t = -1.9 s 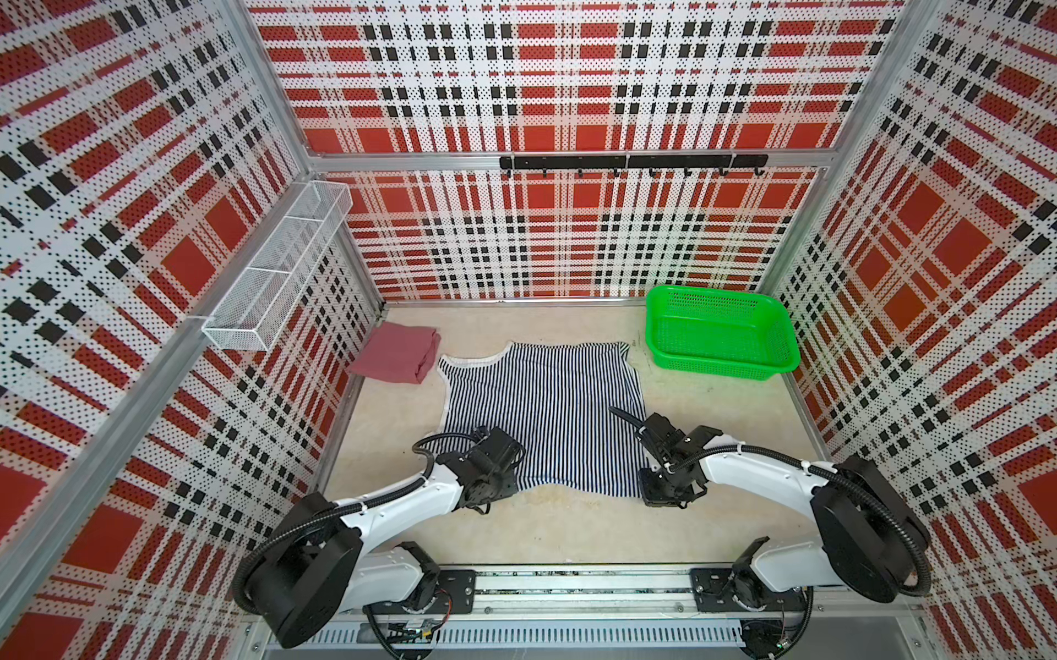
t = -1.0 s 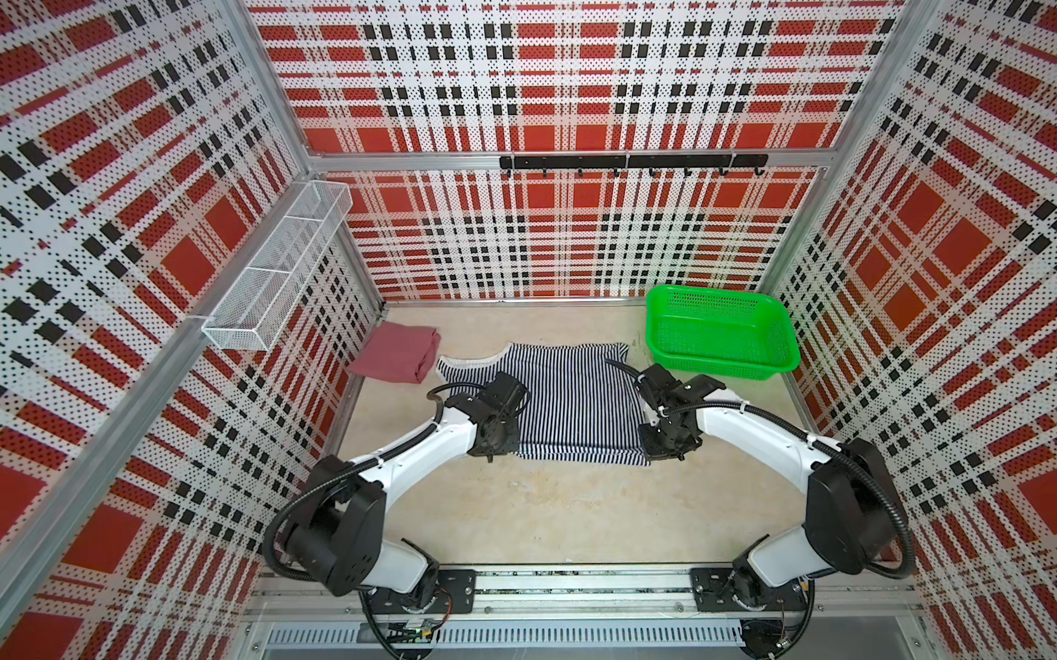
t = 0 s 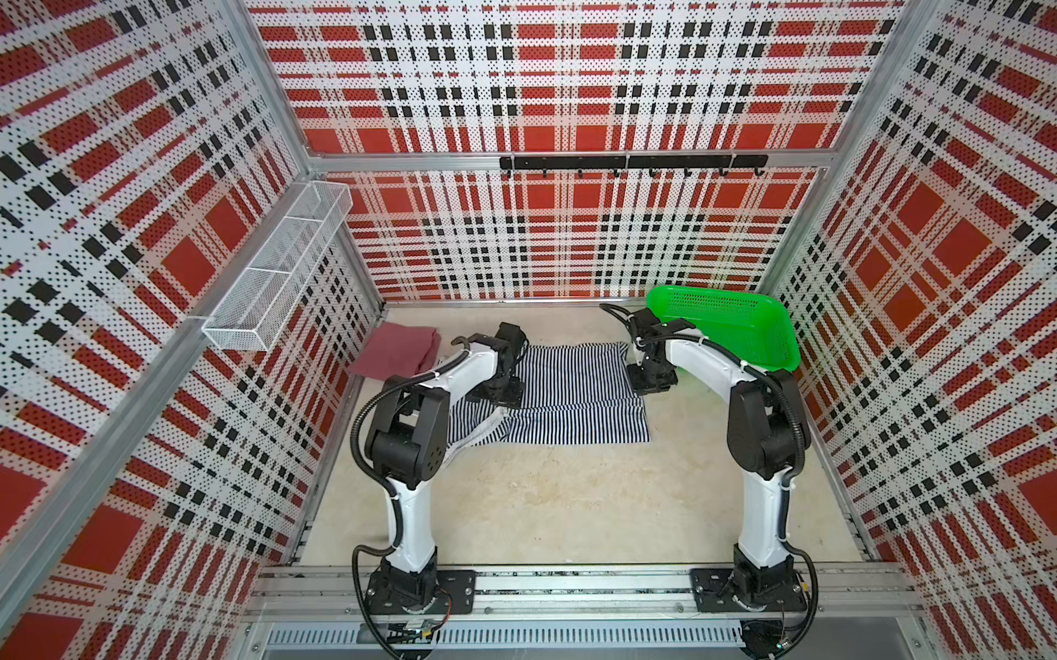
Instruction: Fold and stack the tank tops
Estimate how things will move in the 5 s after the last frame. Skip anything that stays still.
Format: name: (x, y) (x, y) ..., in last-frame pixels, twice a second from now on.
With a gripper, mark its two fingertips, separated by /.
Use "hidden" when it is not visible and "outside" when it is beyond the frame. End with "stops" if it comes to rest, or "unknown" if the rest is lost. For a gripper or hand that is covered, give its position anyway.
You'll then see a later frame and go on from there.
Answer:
robot's left gripper: (482, 400)/(513, 405) (475, 424)/(501, 424) (503, 427)/(527, 428) (473, 420)/(504, 419) (452, 473)/(481, 467) (466, 465)/(474, 463) (441, 443)/(446, 441) (425, 435)/(439, 432) (487, 403)/(501, 400) (541, 405)/(553, 402) (535, 430)/(547, 428)
robot's right gripper: (641, 392)/(651, 390) (625, 420)/(635, 418) (646, 424)/(654, 424) (655, 422)/(663, 422) (654, 418)/(663, 418) (654, 418)/(663, 418) (655, 415)/(663, 415) (656, 412)/(664, 412) (648, 400)/(665, 399) (642, 399)/(652, 400) (650, 426)/(661, 427)

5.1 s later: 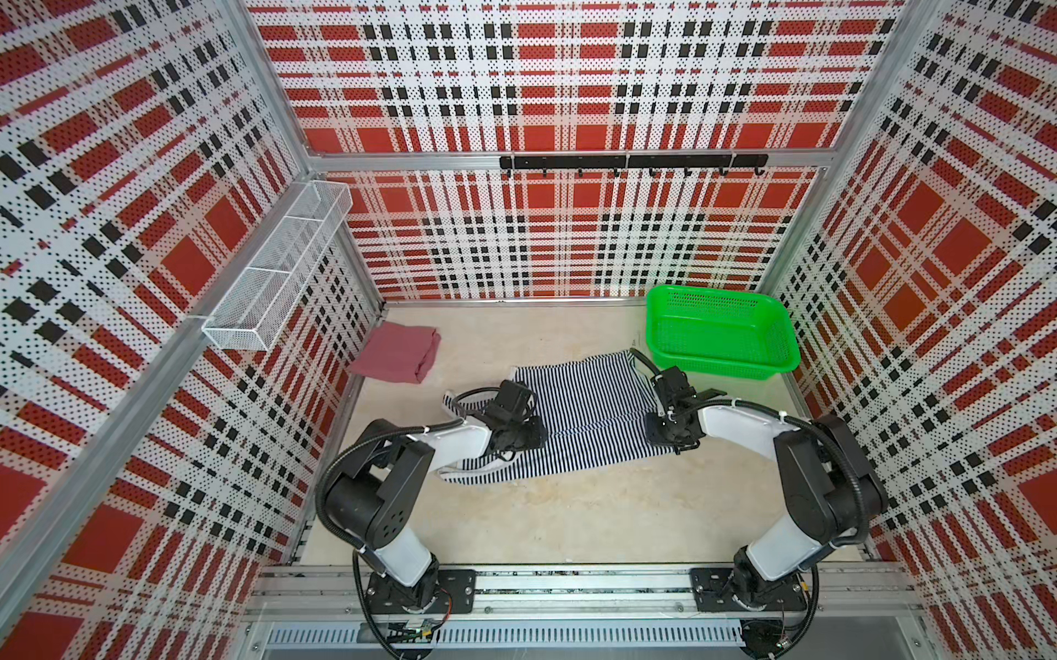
black-and-white striped tank top: (563, 421) (543, 442) (543, 442) (543, 442) (544, 441) (546, 441) (548, 445) stops
robot's left gripper: (535, 442)/(548, 440) (503, 404)/(521, 399) (498, 385)/(515, 382) (499, 390)/(515, 388) (508, 386)/(512, 385) (508, 382)/(509, 382) (512, 387)/(514, 387) (507, 430)/(508, 430) (485, 431)/(506, 427) (464, 409)/(480, 401) (497, 447)/(514, 440)
robot's right gripper: (649, 439)/(660, 439) (636, 385)/(650, 385) (626, 372)/(637, 371) (622, 375)/(633, 375) (621, 374)/(624, 374) (628, 359)/(629, 359) (637, 372)/(638, 372) (646, 404)/(647, 404) (647, 399)/(663, 391) (643, 404)/(656, 406) (643, 426)/(657, 428)

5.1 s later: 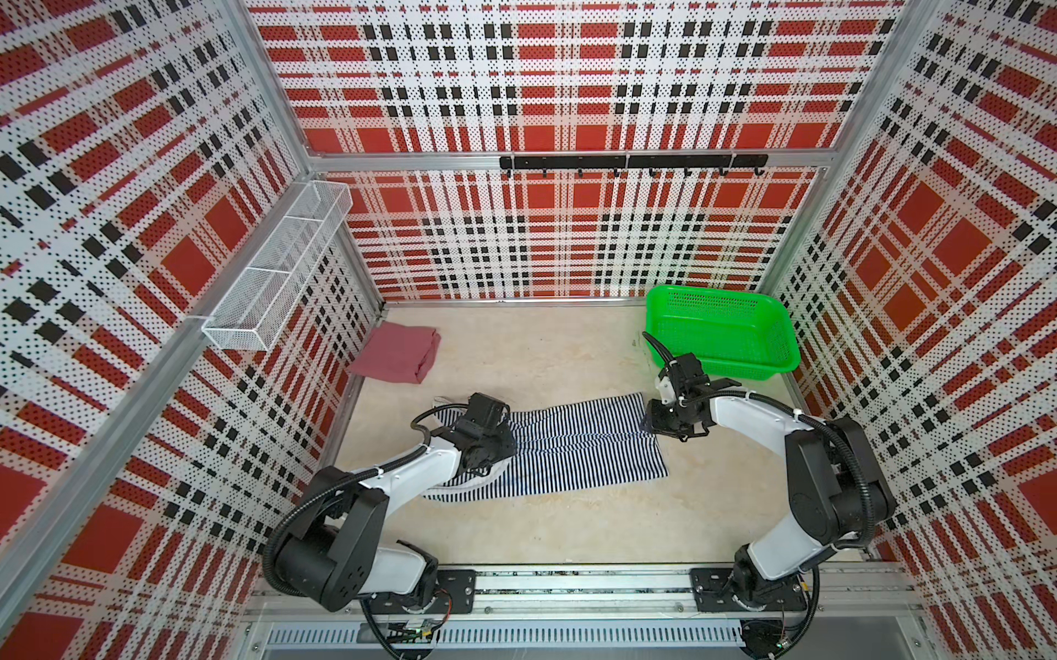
black-and-white striped tank top: (550, 449) (550, 449) (550, 449) (550, 449) (550, 449) (551, 450) (554, 453) (555, 455) (560, 444) (566, 430) (565, 426)
robot's left gripper: (499, 449)/(515, 443) (506, 442)/(510, 440) (506, 436)/(507, 435) (497, 439)/(515, 432) (507, 439)/(511, 437) (507, 427)/(508, 426) (492, 472)/(504, 467) (477, 427)/(493, 419) (495, 420)/(509, 413) (539, 355)/(558, 351) (522, 366)/(539, 362)
robot's right gripper: (642, 427)/(656, 429) (645, 426)/(646, 427) (648, 418)/(649, 418) (648, 419)/(649, 419) (648, 419)/(649, 419) (651, 415)/(651, 415) (658, 441)/(660, 442) (642, 411)/(662, 410) (635, 435)/(638, 434) (606, 456)/(631, 452) (612, 436)/(616, 435)

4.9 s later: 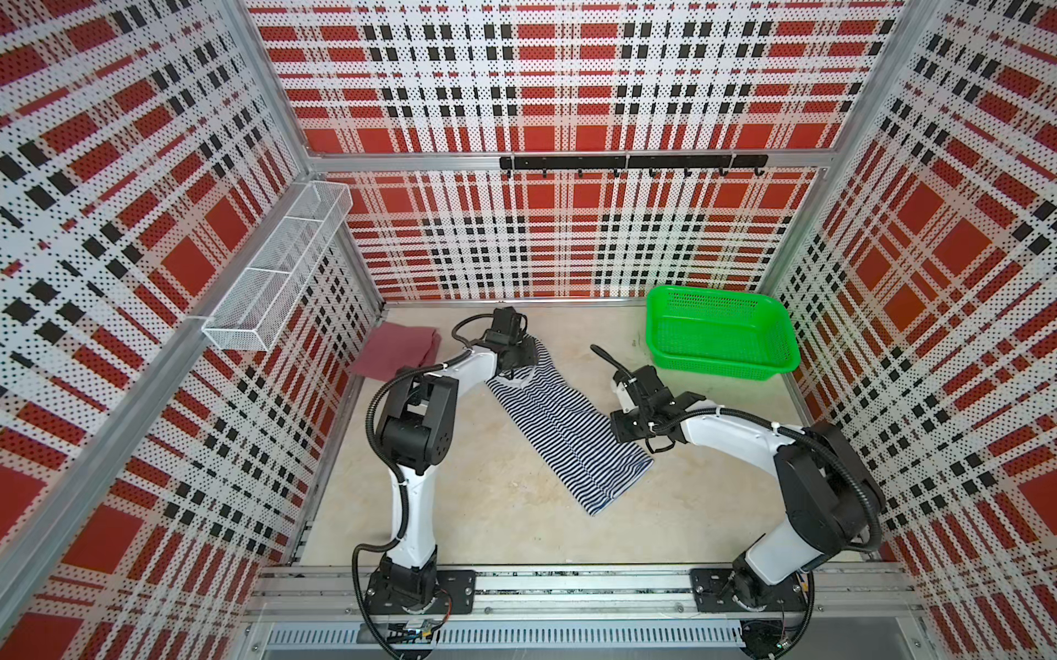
black-and-white striped tank top: (566, 427) (561, 419) (558, 418) (556, 418) (556, 418) (555, 419) (554, 412) (552, 399) (551, 386) stops
robot's left gripper: (522, 355)/(539, 352) (544, 346)/(558, 343) (544, 340)/(575, 338) (504, 433)/(526, 427) (518, 500)/(536, 489) (532, 504)/(535, 502) (531, 492)/(532, 492) (515, 441)/(516, 441) (516, 395)/(517, 395) (507, 369)/(523, 362) (532, 383)/(548, 378)
robot's right gripper: (612, 428)/(617, 427) (595, 460)/(601, 459) (586, 441)/(604, 440) (608, 475)/(620, 477) (604, 486)/(618, 490) (597, 488)/(607, 490) (605, 485)/(605, 485) (596, 428)/(596, 428) (579, 380)/(580, 380) (574, 357)/(584, 353) (585, 375)/(598, 375)

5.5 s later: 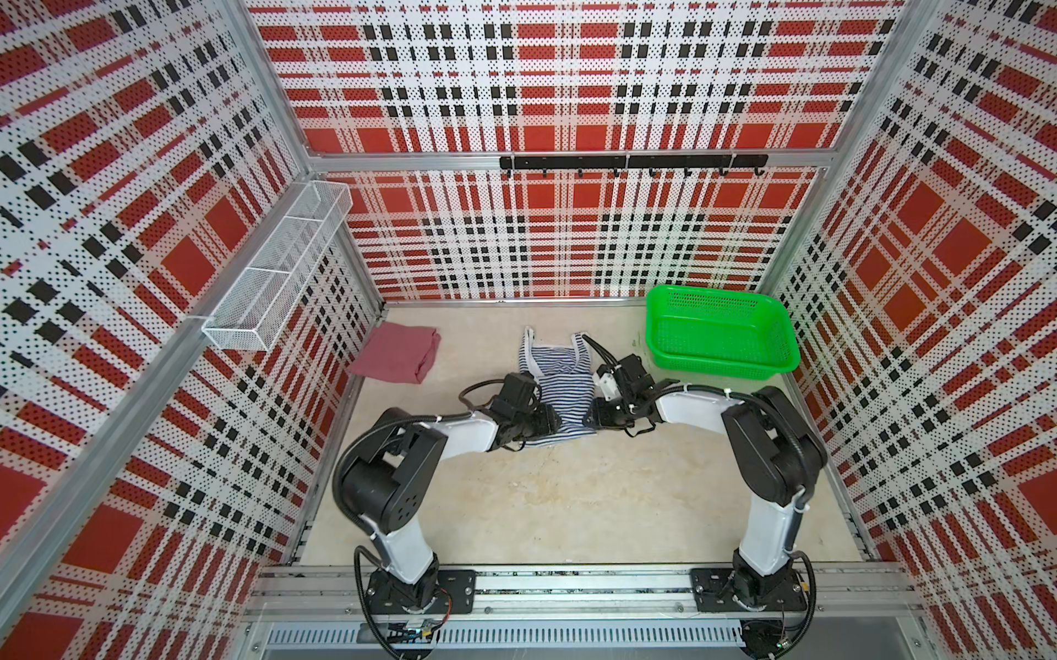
black-and-white striped tank top: (558, 393) (555, 401) (555, 401) (565, 406) (576, 416) (577, 415) (578, 414) (577, 414) (573, 413) (564, 405) (561, 398)
robot's left gripper: (545, 424)/(561, 421) (508, 420)/(522, 412) (521, 451)/(531, 445) (525, 452)/(529, 449) (523, 460)/(525, 459) (516, 463)/(533, 451) (528, 465)/(542, 452) (536, 461)/(543, 455) (537, 461)/(537, 461) (534, 431)/(535, 430) (524, 403)/(525, 402)
robot's right gripper: (583, 422)/(593, 423) (593, 407)/(603, 410) (585, 436)/(593, 438) (593, 446)/(593, 446) (594, 466)/(599, 467) (608, 465)/(624, 468) (598, 472)/(612, 478) (602, 475)/(606, 477) (607, 463)/(608, 463) (608, 431)/(609, 431) (604, 396)/(605, 396)

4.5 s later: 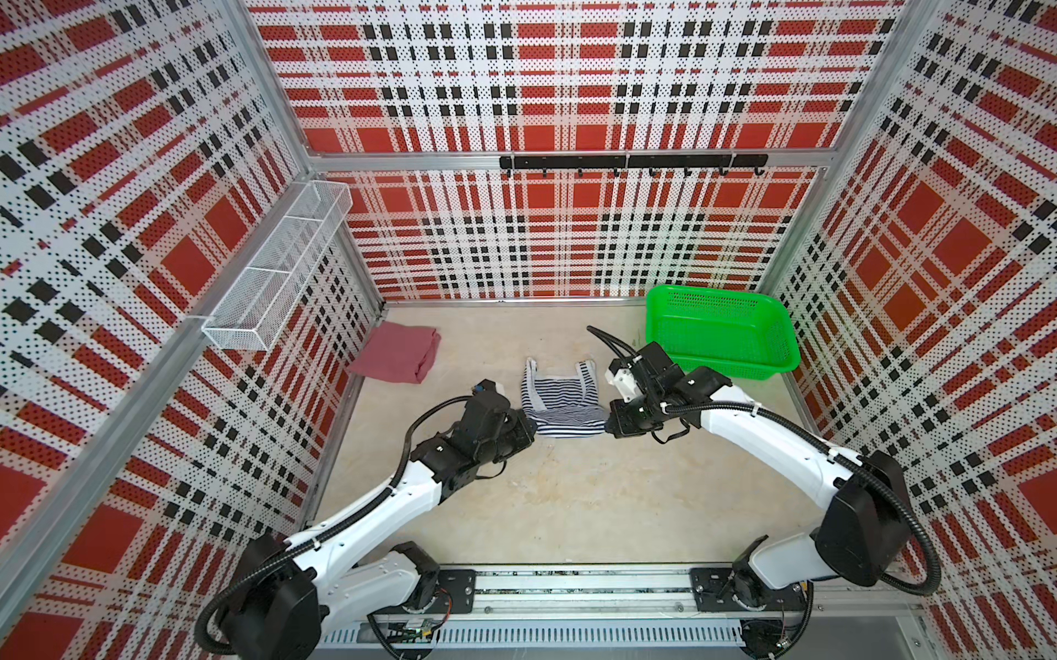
black-and-white striped tank top: (563, 404) (561, 398) (561, 391) (558, 383) (559, 383) (562, 385) (571, 393) (571, 393) (572, 395) (577, 399) (584, 396)
robot's left gripper: (534, 426)/(535, 426) (524, 401)/(525, 401) (525, 375)/(526, 374) (503, 357)/(519, 350) (519, 386)/(532, 380) (519, 378)/(530, 372) (513, 378)/(526, 371) (535, 379)/(554, 372) (548, 372)/(548, 372) (543, 379)/(543, 379) (552, 381)/(552, 381)
robot's right gripper: (608, 429)/(608, 428) (604, 395)/(604, 395) (597, 369)/(598, 369) (604, 360)/(615, 359) (584, 380)/(593, 380) (592, 400)/(592, 400) (602, 411)/(603, 411) (602, 411)/(603, 411) (602, 411)/(603, 411) (613, 418)/(614, 418) (616, 397)/(618, 397)

